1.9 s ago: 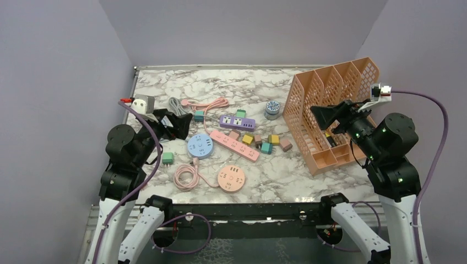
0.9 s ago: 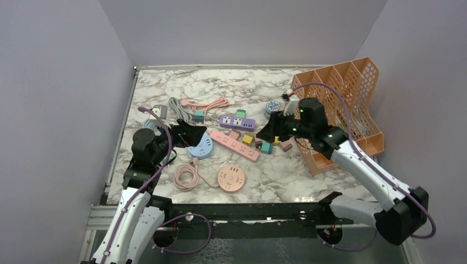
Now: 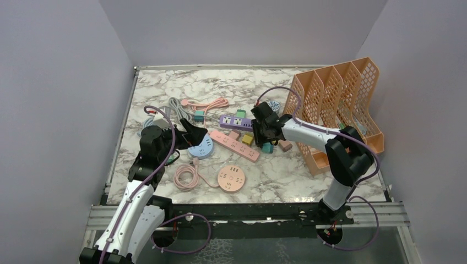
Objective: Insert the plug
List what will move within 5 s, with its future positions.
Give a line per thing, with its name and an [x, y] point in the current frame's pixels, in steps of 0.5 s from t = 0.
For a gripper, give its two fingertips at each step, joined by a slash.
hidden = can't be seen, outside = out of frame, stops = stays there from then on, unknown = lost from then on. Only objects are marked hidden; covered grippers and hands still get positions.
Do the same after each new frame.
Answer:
pink plug adapter: hidden hidden [247, 124] [240, 125] [237, 128] [238, 131] [239, 131] [240, 131] hidden hidden [227, 111]
robot's left gripper: [190, 132]/[206, 129] [198, 133]/[211, 130] [226, 139]/[235, 138] [236, 134]/[239, 134] [239, 134]/[239, 134] [238, 137]/[240, 139] [242, 141]/[242, 145] [238, 137]/[242, 147] [196, 133]/[212, 136] [189, 134]/[207, 136] [194, 133]/[212, 134]
robot's right gripper: [257, 141]/[264, 140] [258, 136]/[263, 135] [249, 128]/[253, 128] [242, 129]/[243, 129] [241, 133]/[242, 132] [241, 132]/[248, 127] [241, 142]/[244, 131] [241, 141]/[242, 137] [232, 123]/[235, 120] [224, 112]/[226, 108] [224, 115]/[226, 111]

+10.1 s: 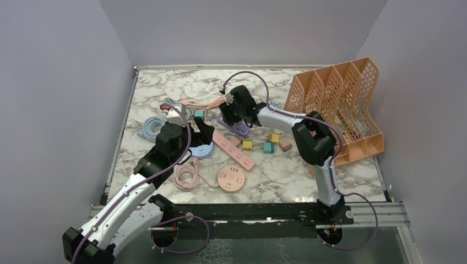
green plug adapter: hidden [239, 116] [239, 116] [240, 116] [243, 119] [250, 124] [250, 134] [247, 140] hidden hidden hidden
robot's left gripper: [194, 129]/[213, 127] [192, 130]/[211, 129] [198, 134]/[216, 133] [201, 135]/[220, 134] [204, 138]/[221, 136] [212, 141]/[228, 138] [219, 141]/[233, 136] [231, 148]/[243, 141] [237, 150]/[245, 145] [244, 152]/[247, 150] [245, 145]/[248, 144]
robot's right gripper: [224, 121]/[232, 115] [229, 110]/[241, 107] [239, 111]/[251, 112] [236, 113]/[247, 114] [239, 115]/[249, 115] [246, 113]/[256, 114] [246, 133]/[253, 129] [242, 145]/[244, 137] [241, 151]/[242, 143] [241, 154]/[242, 146] [249, 144]/[256, 134]

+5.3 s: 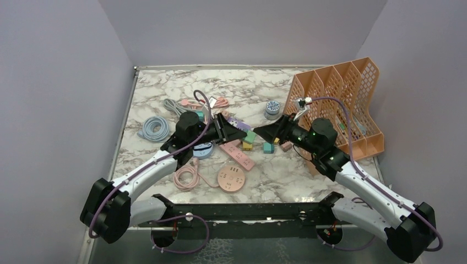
green plug adapter: [250, 136] [247, 129] [244, 125] [240, 123] [242, 116] [242, 111] [239, 115] [238, 116] [237, 117] hidden [234, 119]
robot's left gripper: [244, 134]/[246, 133] [241, 124]/[242, 122] [239, 123]/[240, 121] [230, 128]/[234, 123] [187, 128]/[204, 124] [175, 135]/[195, 132] stops
robot's right gripper: [255, 129]/[262, 127] [248, 122]/[249, 125] [246, 125]/[245, 128] [241, 124]/[241, 124] [241, 116]/[245, 114] [244, 112]/[248, 108] [240, 116]/[243, 112] [237, 121]/[239, 117] [237, 120]/[239, 116] [235, 121]/[237, 117] [233, 121]/[235, 117]

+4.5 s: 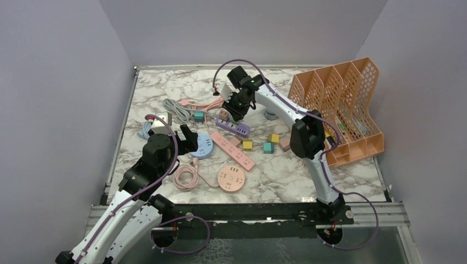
robot's left gripper: [176, 135]/[196, 133] [176, 135]/[196, 133] [176, 135]/[196, 133] [176, 135]/[196, 133] [179, 137]/[199, 135] [188, 135]/[207, 134] [195, 136]/[212, 134] stops
robot's right gripper: [235, 121]/[237, 116] [233, 121]/[235, 117] [233, 125]/[235, 121] [231, 122]/[234, 117] [233, 115]/[242, 108] [255, 148]/[265, 145] [248, 149]/[259, 149] [239, 144]/[251, 142] [245, 140]/[259, 139] stops

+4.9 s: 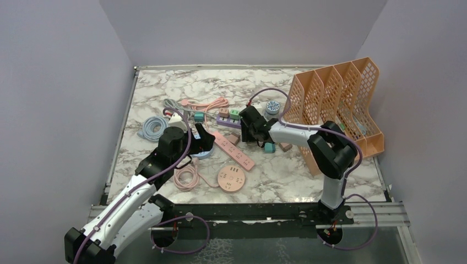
yellow plug adapter: hidden [242, 137] [237, 146] [235, 149] [234, 146] [229, 136] [226, 126] [229, 130] [236, 141] [237, 143] [235, 135]
robot's left gripper: [196, 138]/[214, 136] [205, 144]/[221, 139] [224, 144]/[234, 138] [233, 151]/[236, 149] [231, 143]/[234, 141] [223, 124]/[225, 122] [220, 120]/[221, 117] [216, 129]/[223, 123] [226, 139]/[234, 146] [234, 149]/[236, 152] [235, 145]/[236, 146]
robot's right gripper: [245, 137]/[255, 136] [238, 142]/[246, 138] [233, 154]/[235, 145] [235, 159]/[236, 150] [235, 153]/[239, 140] [231, 135]/[235, 133] [225, 123]/[226, 126] [229, 129]/[230, 129] [240, 145]/[240, 141] [240, 150]/[239, 146] [236, 144]/[236, 139]

